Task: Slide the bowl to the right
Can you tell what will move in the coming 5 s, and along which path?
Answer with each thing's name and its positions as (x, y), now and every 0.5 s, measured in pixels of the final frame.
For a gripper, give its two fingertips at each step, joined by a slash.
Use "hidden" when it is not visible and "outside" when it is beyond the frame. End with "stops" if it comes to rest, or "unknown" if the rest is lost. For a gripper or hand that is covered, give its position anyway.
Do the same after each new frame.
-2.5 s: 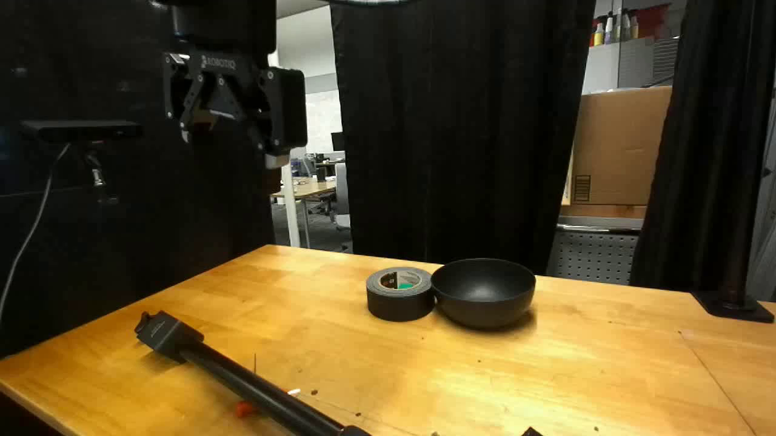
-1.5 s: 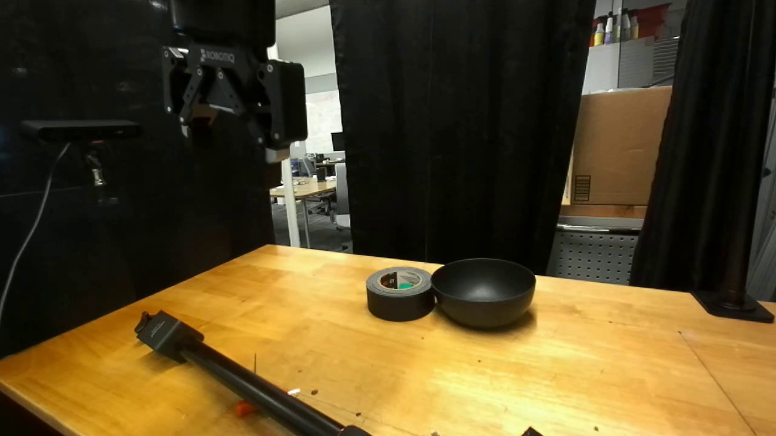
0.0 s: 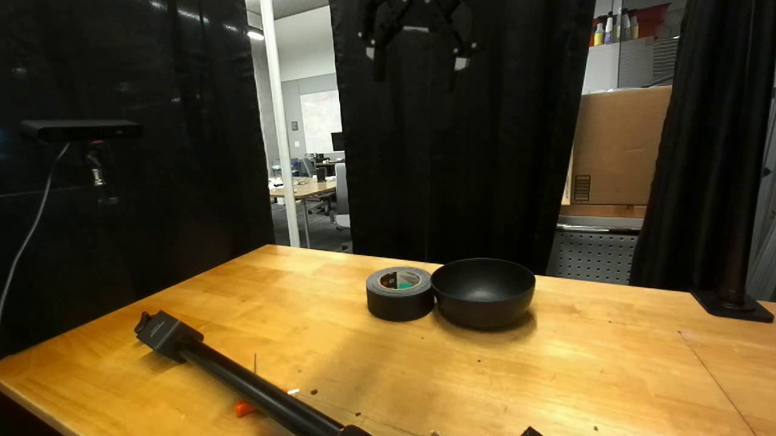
black robot gripper: (378, 80)/(452, 90) (451, 83)/(518, 97) (487, 117)/(547, 136) (496, 121)/(565, 142) (493, 146)/(553, 169) (489, 168)/(542, 193) (490, 173)/(540, 202) (508, 191)/(571, 211) (518, 222)/(586, 236) (511, 241)/(579, 253) (499, 250)/(562, 264)

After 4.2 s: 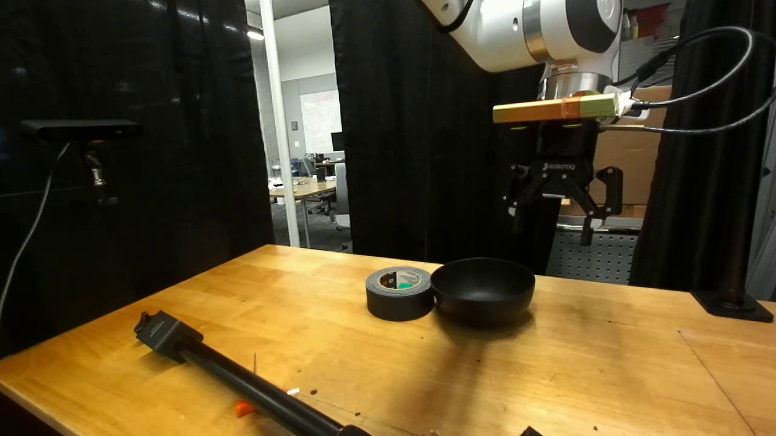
black robot gripper: (515, 233)/(584, 245) (509, 246)/(575, 259) (492, 252)/(552, 267) (469, 257)/(524, 272) (438, 256)/(486, 271) (431, 251)/(475, 268) (457, 250)/(502, 270) (482, 253)/(529, 276) (500, 273)/(547, 294) (509, 283)/(547, 301) (540, 292)/(554, 298)

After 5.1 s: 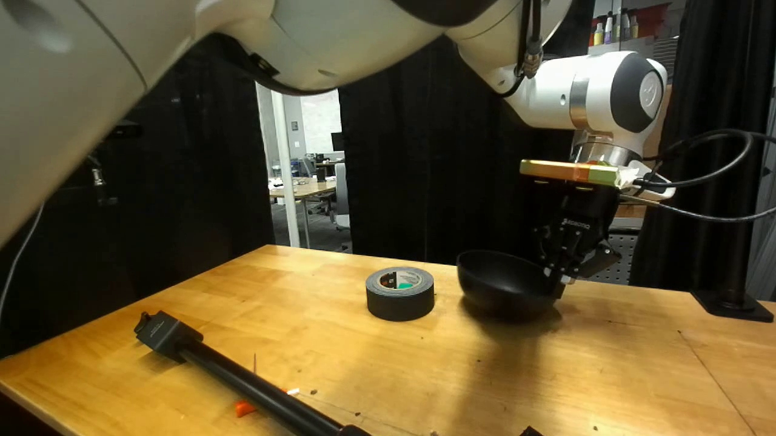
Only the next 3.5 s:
black bowl: (507, 286) (540, 290) (586, 303) (622, 314) (658, 325) stops
black robot gripper: (548, 294)/(555, 298) (582, 293)/(589, 295) (632, 305)/(640, 310) (673, 316)/(684, 323) (714, 327)/(727, 337) (713, 323)/(742, 345) stops

